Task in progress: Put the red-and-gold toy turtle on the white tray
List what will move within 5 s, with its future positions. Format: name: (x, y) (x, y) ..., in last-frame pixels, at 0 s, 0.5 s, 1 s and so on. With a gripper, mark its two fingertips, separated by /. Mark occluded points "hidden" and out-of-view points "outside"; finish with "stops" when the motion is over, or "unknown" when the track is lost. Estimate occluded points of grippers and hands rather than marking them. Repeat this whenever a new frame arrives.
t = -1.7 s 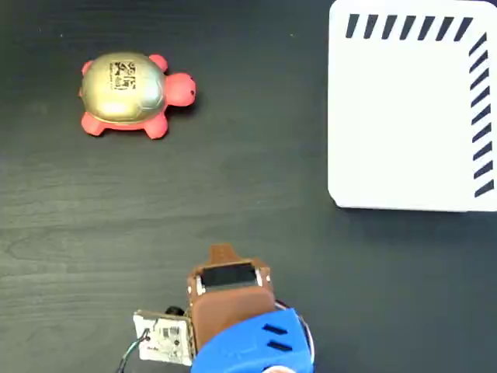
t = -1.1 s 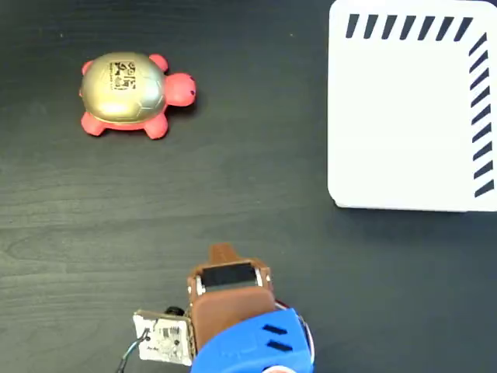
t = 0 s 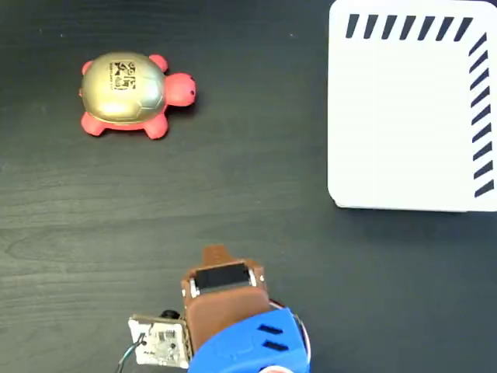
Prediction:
brown robot gripper: (217, 256)/(214, 246) (217, 256)/(214, 246) (184, 197)/(177, 172) (150, 134)/(139, 92) (127, 116)/(111, 50) (129, 126)/(113, 46) (134, 128)/(120, 46) (132, 130)/(119, 47) (130, 131)/(117, 50) (130, 130)/(119, 55) (130, 128)/(120, 62)

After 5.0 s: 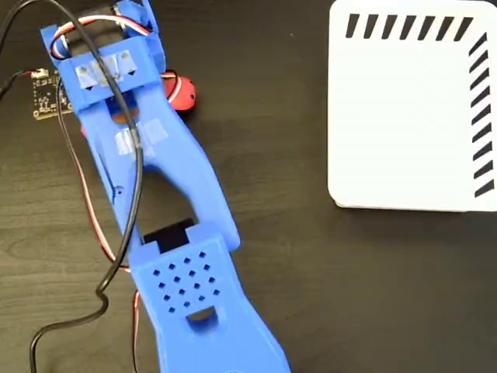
red-and-gold toy turtle: (134, 97) (137, 100) (176, 69) (225, 36) (398, 47) (429, 75) (415, 97) (419, 99) (416, 103) (413, 106) (411, 109)
brown robot gripper: (130, 128)/(120, 62) (133, 131)/(123, 64) (171, 103)/(165, 34) (219, 73)/(218, 2) (384, 82)/(400, 12) (413, 109)/(430, 39) (404, 131)/(419, 64) (407, 133)/(424, 66) (409, 136)/(427, 59) (410, 135)/(430, 56) (412, 131)/(432, 55)

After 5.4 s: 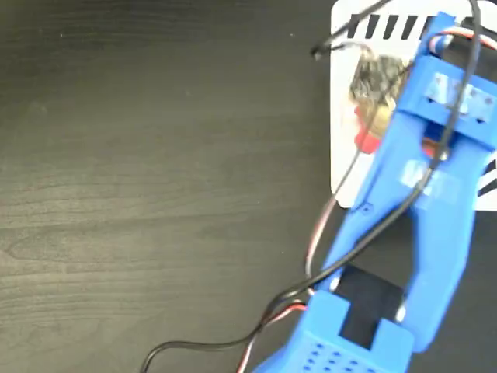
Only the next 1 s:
brown robot gripper: (414, 128)/(433, 54) (312, 141)/(320, 94) (210, 154)/(207, 133)

